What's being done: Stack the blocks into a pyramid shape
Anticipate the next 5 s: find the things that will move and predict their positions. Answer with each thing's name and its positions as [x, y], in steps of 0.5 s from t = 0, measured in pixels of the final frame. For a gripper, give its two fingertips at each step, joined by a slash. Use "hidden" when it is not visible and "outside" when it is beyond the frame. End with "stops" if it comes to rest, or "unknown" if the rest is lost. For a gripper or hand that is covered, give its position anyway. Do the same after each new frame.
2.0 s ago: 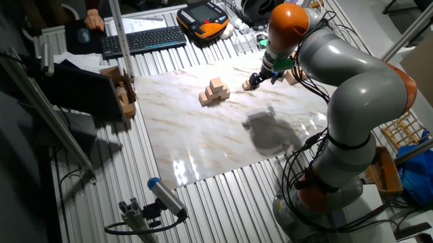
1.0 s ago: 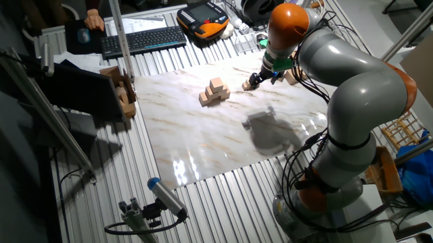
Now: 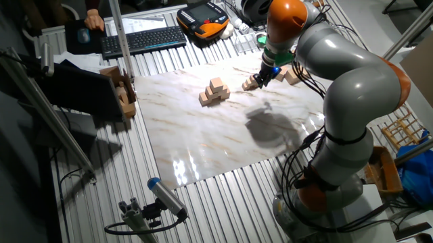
gripper: [259, 87]/[265, 86] [262, 86]/[262, 86] [262, 86]/[262, 86] [263, 87]/[263, 87] [263, 88]/[263, 88] [264, 89]/[264, 89] [268, 87]/[268, 87] [277, 87]/[277, 87] [284, 87]/[284, 87] stops

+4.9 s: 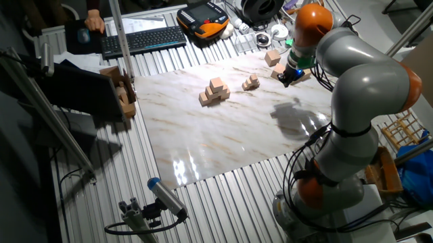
gripper: [284, 86]/[284, 86] [284, 86]/[284, 86] [284, 86]/[284, 86] [287, 82]/[287, 82] [294, 78]/[294, 78] [300, 77]/[300, 77] [304, 78]/[304, 78] [308, 79]/[308, 79] [309, 79]/[309, 79] [311, 77]/[311, 77] [313, 73]/[313, 73]

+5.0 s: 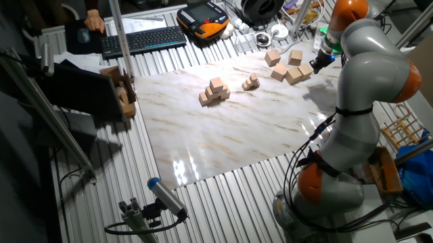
gripper: [313, 73]/[313, 73] [313, 73]/[313, 73] [313, 73]/[313, 73] [313, 73]/[313, 73] [313, 72]/[313, 72] [314, 70]/[314, 70] [316, 67]/[316, 67] stops

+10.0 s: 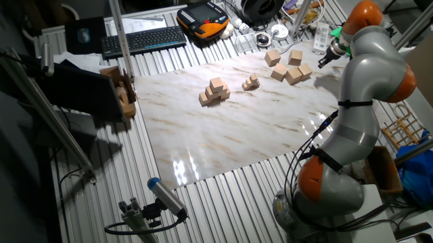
gripper: [317, 68]/[317, 68] [317, 68]/[317, 68] [317, 68]/[317, 68] [317, 68]/[317, 68] [314, 69]/[314, 69] [312, 69]/[312, 69] [311, 70]/[311, 70] [310, 70]/[310, 70] [308, 71]/[308, 71] [306, 72]/[306, 72] [304, 73]/[304, 73]

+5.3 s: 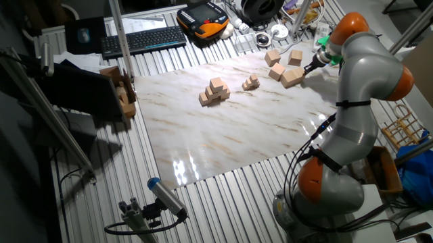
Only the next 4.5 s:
gripper: [302, 74]/[302, 74] [300, 76]/[300, 76] [298, 77]/[298, 77] [298, 77]/[298, 77] [298, 78]/[298, 78] [298, 77]/[298, 77] [298, 78]/[298, 78] [298, 78]/[298, 78] [302, 74]/[302, 74] [307, 66]/[307, 66]

